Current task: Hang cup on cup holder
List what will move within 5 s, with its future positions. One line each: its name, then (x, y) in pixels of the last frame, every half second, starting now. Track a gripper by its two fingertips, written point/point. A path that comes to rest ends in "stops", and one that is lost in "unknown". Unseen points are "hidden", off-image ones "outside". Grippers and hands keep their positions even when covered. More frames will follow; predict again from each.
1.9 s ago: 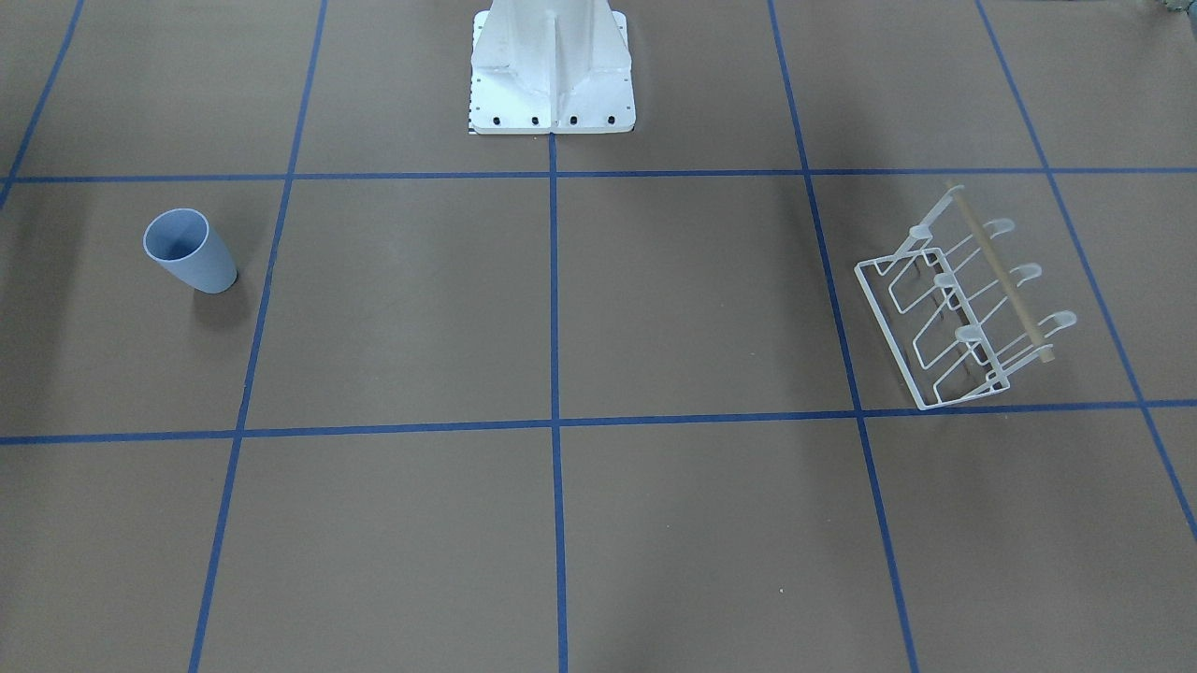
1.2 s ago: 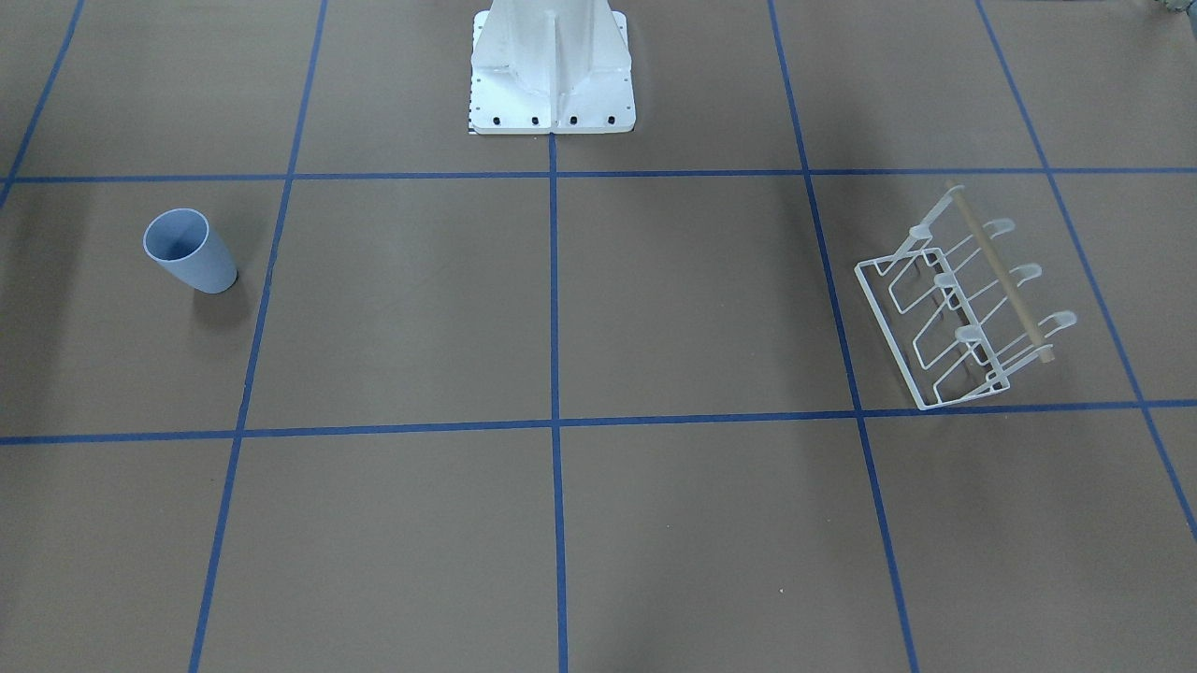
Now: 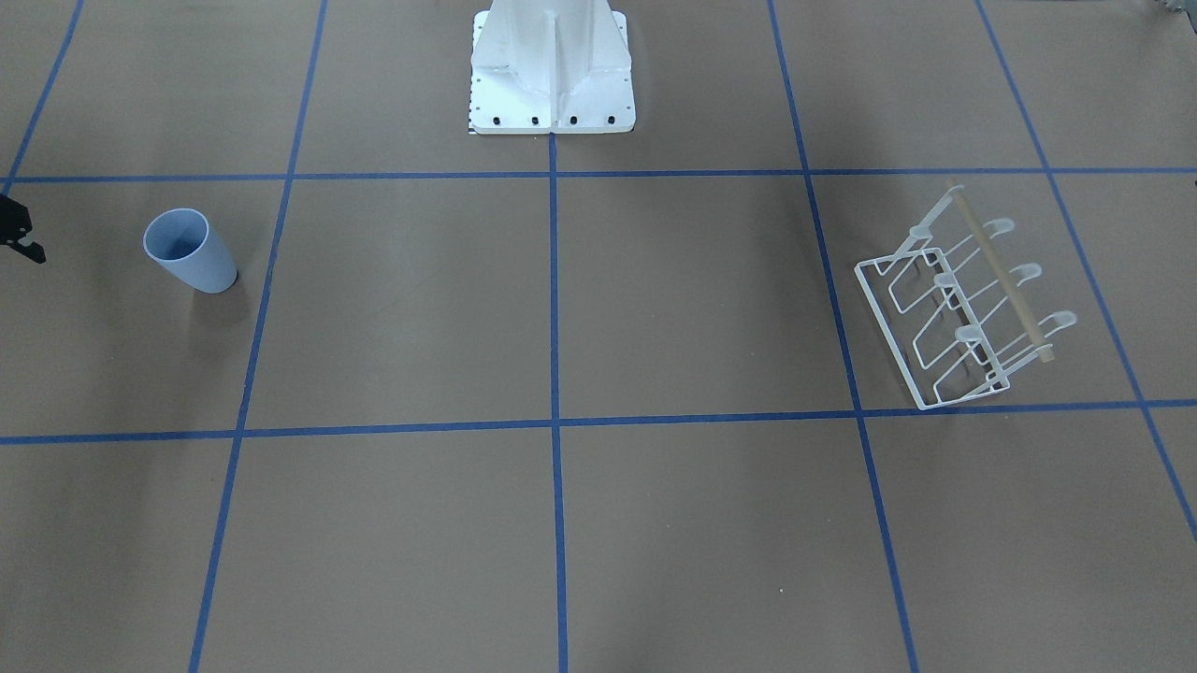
light blue cup: (191, 250) (191, 250) (191, 250) (191, 250) (196, 250) (235, 250) (274, 249) (361, 220) (457, 161) (498, 57) hidden
robot's left gripper: outside outside outside outside outside outside outside outside/(1153, 197) (1099, 196)/(1048, 166) (973, 138)/(941, 87) (823, 57)/outside
robot's right gripper: (32, 260)/outside (123, 236)/(55, 278) (176, 230)/(113, 267) (187, 233)/(126, 268) (189, 233)/(132, 265) (174, 249)/(164, 255) (206, 253)/(203, 256) (325, 244)/(322, 247) (427, 169)/(424, 172) (460, 71)/(459, 74) outside

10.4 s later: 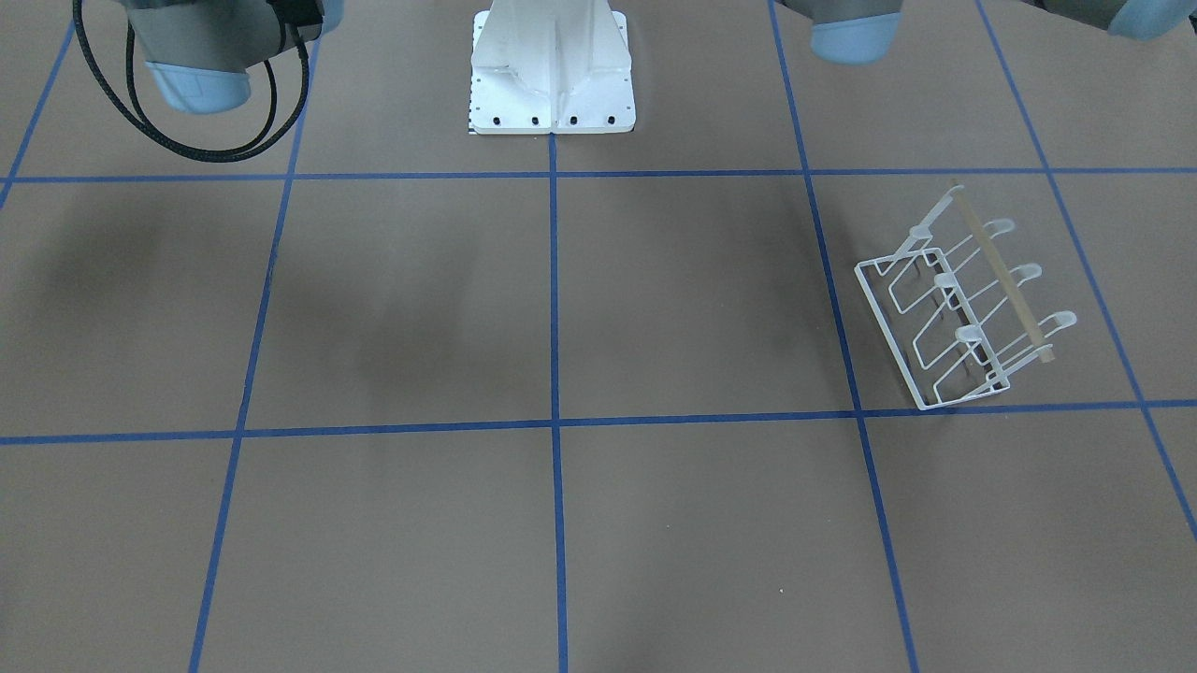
light blue cup: hidden hidden hidden hidden (932, 199) (982, 265) (1031, 331) (1036, 356) (1015, 358) (1009, 353) (1011, 344)
robot's left gripper: outside outside outside (807, 120)/(791, 71) (968, 192)/(935, 163) (1046, 258)/(993, 248) (1090, 314)/(1020, 313) (1068, 347)/(1000, 345) (1048, 344)/(982, 342) (1051, 334)/(984, 331) (1054, 323)/(988, 320)
robot's right gripper: outside outside (420, 37)/(418, 131) (225, 348)/(173, 394) (62, 439)/outside (31, 405)/outside (38, 382)/outside (53, 378)/outside stops

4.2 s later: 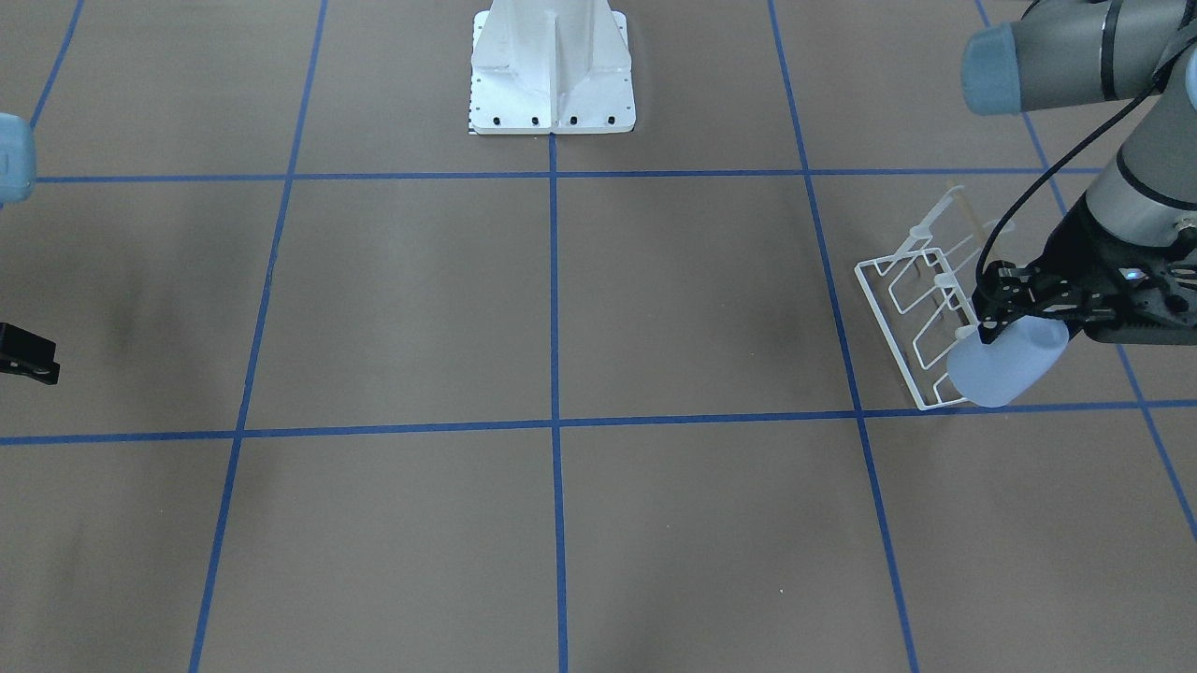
light blue cup: (1008, 359) (1010, 350) (1011, 341) (1006, 338) (993, 342) (966, 350) (942, 357) stops
robot's left gripper: (1048, 343)/(982, 340) (1052, 330)/(986, 326) (1054, 321)/(989, 318) (1046, 320)/(982, 317) (1030, 325)/(968, 323) (1029, 334)/(968, 333) (1037, 324)/(956, 321) (1108, 311)/(1018, 302) outside/(1183, 258) outside outside
robot's right gripper: (51, 376)/outside (51, 373)/outside (52, 372)/outside (52, 371)/outside (52, 371)/outside (52, 370)/outside (53, 365)/outside (24, 359)/outside outside outside outside

